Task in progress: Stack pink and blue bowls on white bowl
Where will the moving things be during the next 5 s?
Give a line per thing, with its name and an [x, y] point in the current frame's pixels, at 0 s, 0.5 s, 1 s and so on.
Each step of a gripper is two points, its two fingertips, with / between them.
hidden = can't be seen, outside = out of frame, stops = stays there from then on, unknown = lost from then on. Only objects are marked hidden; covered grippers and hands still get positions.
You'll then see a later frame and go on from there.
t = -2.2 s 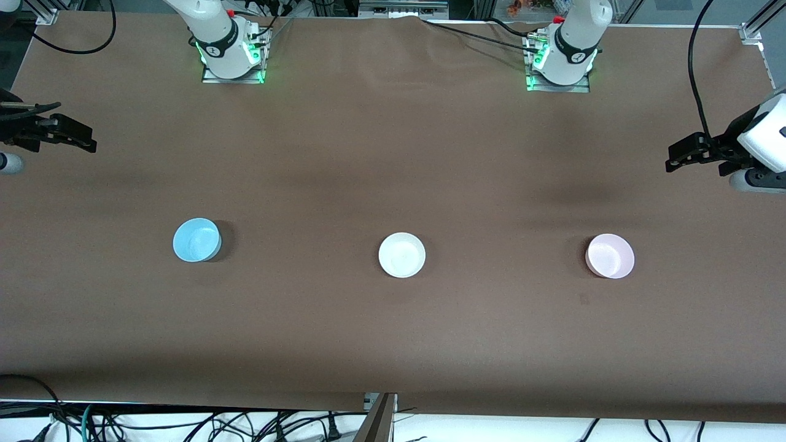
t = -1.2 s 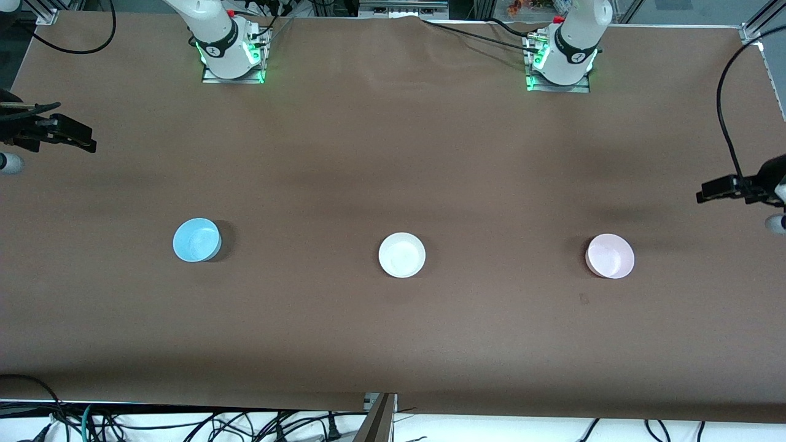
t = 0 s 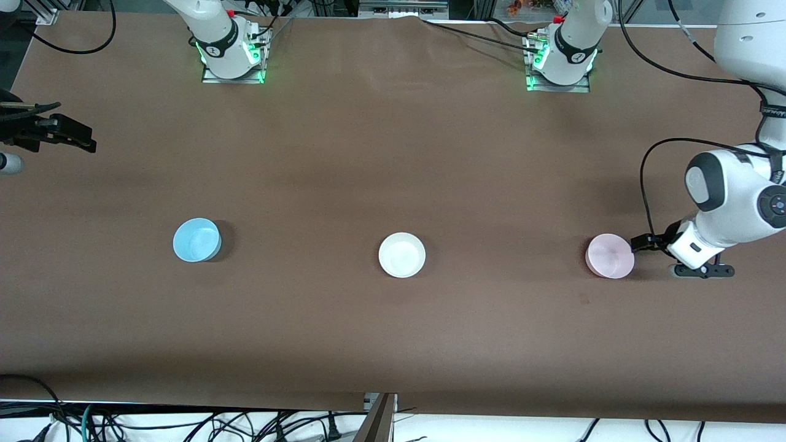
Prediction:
pink bowl: [610, 255] [610, 255] [610, 255] [610, 255] [610, 255] [610, 255] [604, 261] [571, 271] [511, 270] [463, 259] [434, 249]
robot's left gripper: [634, 249]/[668, 250] [623, 249]/[653, 249] [617, 251]/[639, 252] [619, 252]/[634, 252] [622, 254]/[634, 254] [626, 255]/[631, 255] [632, 261]/[632, 261] [590, 271]/[591, 271] [529, 262]/[530, 262] [475, 246]/[476, 246] [438, 234]/[438, 234]
robot's right gripper: [40, 147]/[92, 148] [40, 147]/[92, 148] [40, 148]/[92, 149] [57, 174]/[105, 175] [85, 206]/[127, 208] [116, 230]/[152, 232] [144, 236]/[176, 239] [156, 235]/[185, 239] [164, 238]/[186, 240] [174, 239]/[180, 240] [177, 241]/[178, 241]

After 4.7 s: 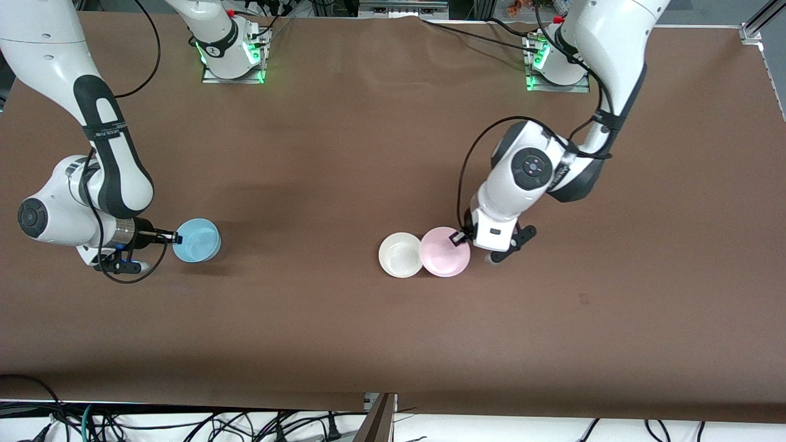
pink bowl: [445, 252] [425, 247] [408, 244] [404, 247] [403, 252] stops
blue bowl: [196, 239] [195, 241] [198, 241] [223, 238] [245, 237] [274, 235] [314, 237] [360, 243] [389, 248] [399, 249] [402, 248]
robot's left gripper: [460, 240]/[460, 240] [433, 235]/[433, 234] [422, 231]/[422, 231] [417, 232]/[417, 232] [418, 242]/[418, 241] [416, 246]/[420, 243] [416, 258]/[430, 245] [461, 246]/[479, 232] [572, 239]/[595, 228] [635, 227]/[662, 223] [642, 215]/[674, 214]
robot's right gripper: [177, 240]/[179, 240] [176, 241]/[176, 242] [176, 243]/[177, 242] [196, 239]/[197, 239] [222, 238]/[223, 238] [254, 232]/[255, 232] [287, 233]/[288, 233] [340, 240]/[341, 240] [371, 246]/[371, 246] [381, 245]/[381, 245] [383, 243]/[383, 244]

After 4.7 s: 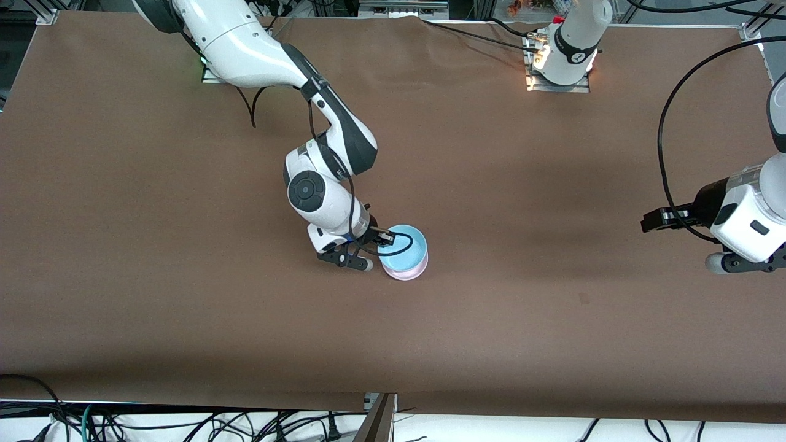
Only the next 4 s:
robot's left gripper: [644, 226]/[674, 222] [639, 202]/[671, 202] [648, 187]/[694, 189] [655, 182]/[705, 184] [652, 187]/[702, 190] stops
robot's right gripper: [382, 244]/[382, 245] [383, 244]/[383, 244] [384, 245]/[385, 245] [384, 246]/[385, 246] [384, 247]/[385, 247] [380, 246]/[388, 248] [338, 240]/[371, 246] [201, 234]/[242, 227] [102, 195]/[150, 187]

